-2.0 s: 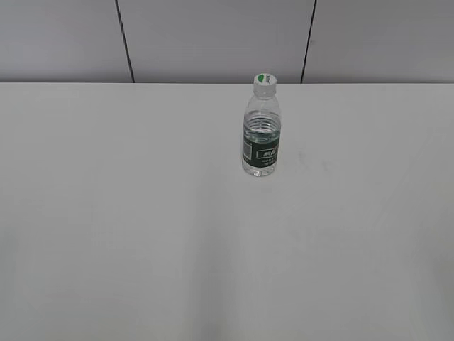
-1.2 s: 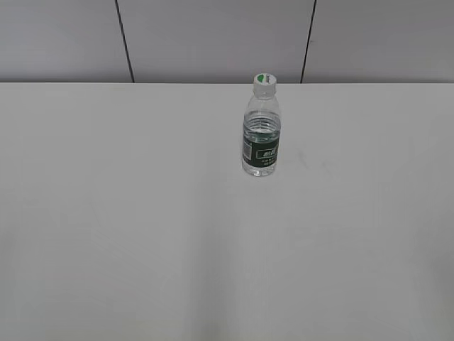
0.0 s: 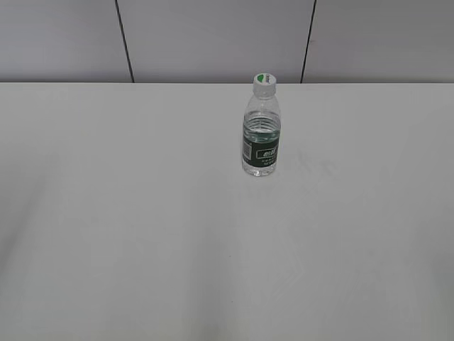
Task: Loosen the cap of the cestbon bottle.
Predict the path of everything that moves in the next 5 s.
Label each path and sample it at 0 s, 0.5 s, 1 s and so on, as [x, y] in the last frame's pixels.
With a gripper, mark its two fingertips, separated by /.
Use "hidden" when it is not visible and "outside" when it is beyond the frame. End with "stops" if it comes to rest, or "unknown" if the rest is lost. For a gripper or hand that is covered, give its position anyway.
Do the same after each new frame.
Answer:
robot's left gripper: outside outside [51, 67]/[79, 76] [146, 116]/[162, 129] [197, 127]/[205, 141] [201, 137]/[208, 150] [220, 128]/[232, 151] [248, 139]/[261, 160] [266, 142]/[279, 163] [268, 138]/[282, 158] [276, 141]/[291, 161]

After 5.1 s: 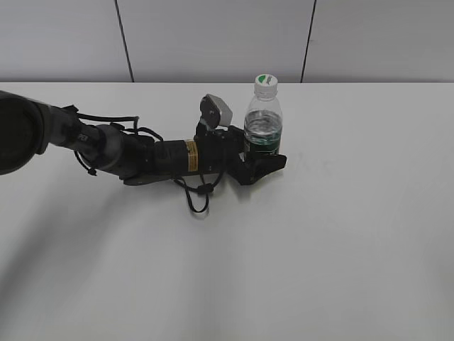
clear water bottle with green label: [263, 131] [262, 130] [263, 130] [275, 141] [299, 162] [306, 168] stops
white and green bottle cap: [266, 84] [265, 82] [266, 82] [280, 93] [307, 113] [315, 119] stops
robot's left gripper: [276, 142]/[290, 161] [276, 142]/[289, 159] [278, 144]/[289, 161] [284, 150]/[294, 169] [314, 174]/[321, 197] [323, 181]/[329, 205] stops
robot's right gripper: outside outside outside outside outside outside outside [350, 123]/[385, 121] [309, 110]/[343, 109] [305, 116]/[338, 112] [294, 121]/[328, 121]

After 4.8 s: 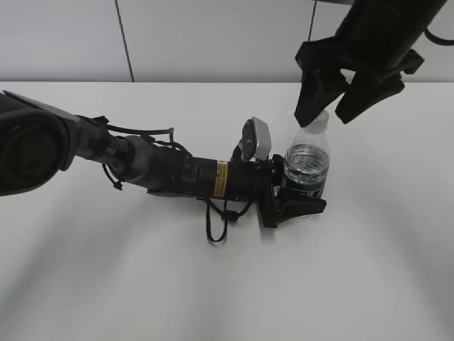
robot's right gripper: [299, 122]/[333, 120] [298, 114]/[333, 113] [297, 124]/[326, 124] [302, 125]/[321, 123] [308, 129]/[313, 117] [297, 132]/[316, 114] [286, 112]/[327, 114] [293, 124]/[331, 124] [303, 125]/[323, 123] [308, 129]/[315, 118] [304, 132]/[318, 115]

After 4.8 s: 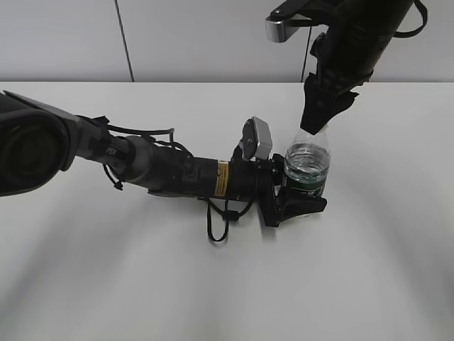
robot's right gripper: [307, 130]/[315, 117] [297, 128]/[320, 117] [285, 115]/[320, 117] [296, 116]/[325, 117] [303, 119]/[323, 118] [308, 124]/[318, 114] [307, 127]/[319, 112] [296, 118]/[324, 110] [291, 115]/[327, 118] [303, 120]/[323, 120] [311, 124]/[322, 114]

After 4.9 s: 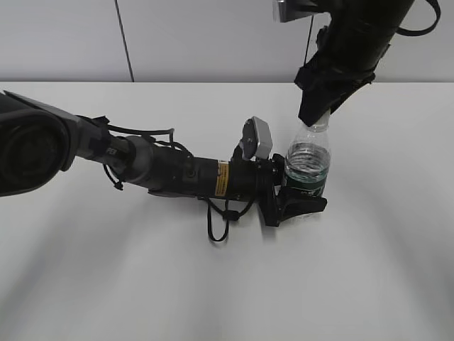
white and green bottle cap: [317, 114] [321, 108] [324, 102] [366, 98] [428, 142] [430, 210] [413, 229] [409, 233] stops
robot's left gripper: [322, 180]/[330, 203] [322, 180]/[330, 203] [323, 180]/[330, 203] [323, 180]/[330, 203] [322, 180]/[330, 203] [322, 180]/[330, 203] [322, 180]/[330, 203] [322, 180]/[330, 203] [321, 178]/[330, 206] [311, 187]/[318, 214] [290, 178]/[292, 205]
robot's right gripper: [310, 123]/[324, 116] [313, 124]/[320, 113] [314, 112]/[323, 100] [335, 87]/[351, 79] [420, 153]/[440, 149] [414, 211]/[435, 209] [397, 235]/[417, 235] [394, 237]/[416, 237] [383, 235]/[421, 237] [391, 197]/[430, 199] [392, 190]/[433, 193]

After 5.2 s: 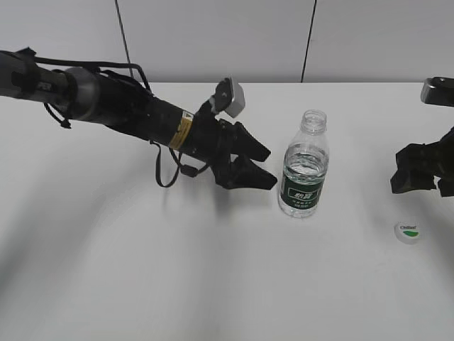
robot's left gripper: [277, 161]/[280, 187] [254, 99]/[263, 121] [242, 71]/[255, 92] [234, 66]/[248, 88] [184, 108]/[203, 129] [150, 99]/[181, 114] [79, 121]/[122, 134] outside/[21, 123] outside outside outside
robot's right gripper: [393, 191]/[434, 194] [412, 172]/outside [446, 156]/outside outside outside outside outside outside stops

